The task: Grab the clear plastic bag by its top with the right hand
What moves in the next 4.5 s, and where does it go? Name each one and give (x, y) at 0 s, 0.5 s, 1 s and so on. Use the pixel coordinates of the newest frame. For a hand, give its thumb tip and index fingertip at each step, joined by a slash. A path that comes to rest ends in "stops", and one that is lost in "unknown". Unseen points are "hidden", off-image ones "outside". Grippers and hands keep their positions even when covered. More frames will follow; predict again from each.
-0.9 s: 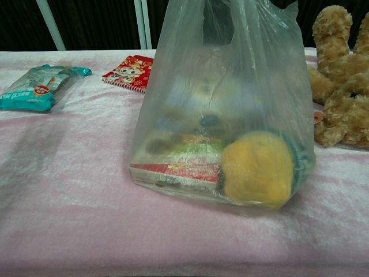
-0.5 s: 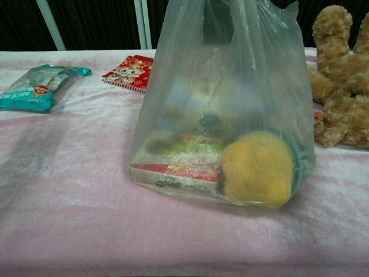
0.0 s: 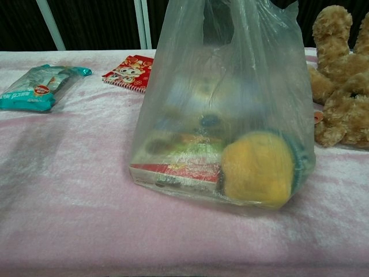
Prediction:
clear plastic bag with items: (225, 109) (225, 109) (225, 109) (224, 108) (222, 105) (221, 102) (216, 97) (228, 94) (204, 88) (204, 47)
right robot hand: outside outside (245, 0)/(232, 3) (222, 3)/(221, 15) (202, 2)/(194, 16) outside outside outside outside outside

